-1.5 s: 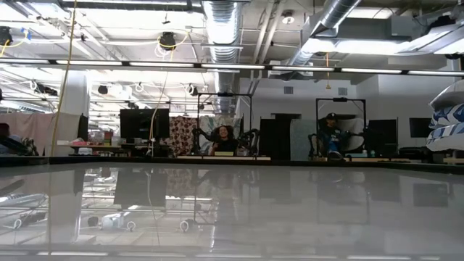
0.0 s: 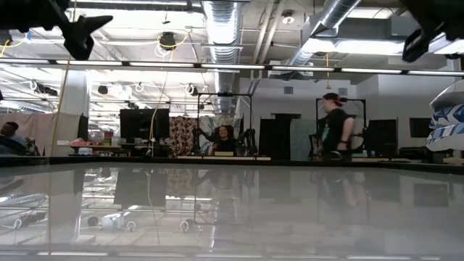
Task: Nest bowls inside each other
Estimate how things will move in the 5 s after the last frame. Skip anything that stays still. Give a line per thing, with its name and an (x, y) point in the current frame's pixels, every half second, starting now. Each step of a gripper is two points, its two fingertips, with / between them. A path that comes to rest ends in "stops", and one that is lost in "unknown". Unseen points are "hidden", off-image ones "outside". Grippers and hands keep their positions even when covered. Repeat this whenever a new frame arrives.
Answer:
robot's left gripper: (116, 13)/outside (128, 47)/(113, 20) (131, 60)/(120, 36) (130, 84)/(124, 62) stops
robot's right gripper: outside (390, 6)/(389, 8) (381, 24)/(379, 26) (380, 35)/(378, 36) stops

